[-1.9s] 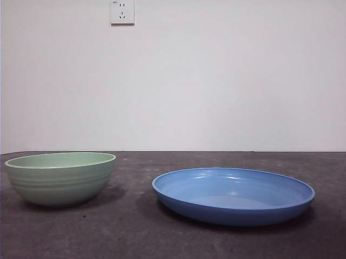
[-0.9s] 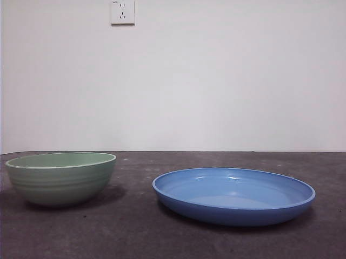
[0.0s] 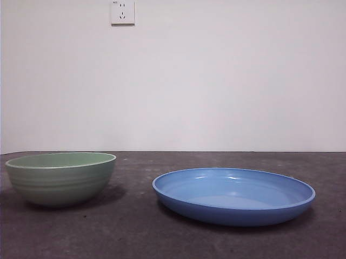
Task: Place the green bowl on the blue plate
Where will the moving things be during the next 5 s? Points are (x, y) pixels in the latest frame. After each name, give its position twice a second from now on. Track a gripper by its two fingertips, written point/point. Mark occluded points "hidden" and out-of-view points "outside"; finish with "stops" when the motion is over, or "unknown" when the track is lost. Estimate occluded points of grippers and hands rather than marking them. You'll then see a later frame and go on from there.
green bowl: (61, 179) (61, 179) (61, 179) (61, 179) (61, 179) (61, 179) (61, 179) (62, 178) (76, 163) (114, 125) (183, 122)
left gripper: outside outside outside outside (51, 114)/(0, 132) (57, 157)/(1, 174) (50, 180)/(7, 193) (34, 184)/(19, 189) (41, 166)/(36, 169) (82, 124)/(76, 126) (149, 125)/(144, 127)

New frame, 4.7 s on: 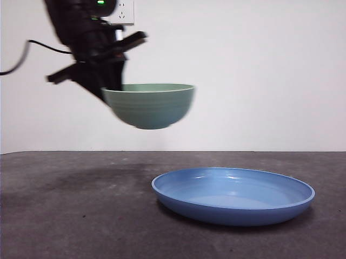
green bowl: (149, 105) (212, 138) (232, 174) (228, 176) stops
left gripper: (117, 107)/(112, 109) (177, 142)/(172, 144) (192, 176)/(187, 178) (200, 172)/(184, 178) (197, 76)/(146, 100) outside outside outside outside outside outside
right gripper: outside outside outside outside outside outside outside outside outside (299, 38)/(345, 65) (286, 116)/(341, 141)

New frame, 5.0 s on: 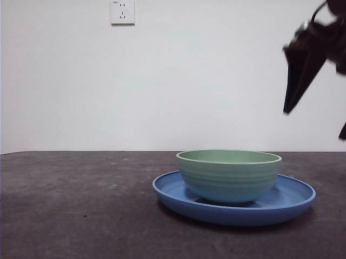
green bowl: (229, 176) (229, 176) (229, 176) (227, 176) (220, 171) (184, 154) (159, 164) (149, 173) (151, 176) stops
blue plate: (234, 196) (234, 196) (234, 196) (233, 197) (225, 192) (188, 175) (160, 186) (149, 194) stops
right gripper: (286, 114)/(341, 139) (292, 163)/(327, 180) (283, 169)/(306, 181) (285, 186)/(297, 192) (280, 191)/(286, 193) (244, 167)/(249, 168) (221, 179)/(227, 181) (210, 186)/(221, 188) (230, 133)/(257, 143) outside outside

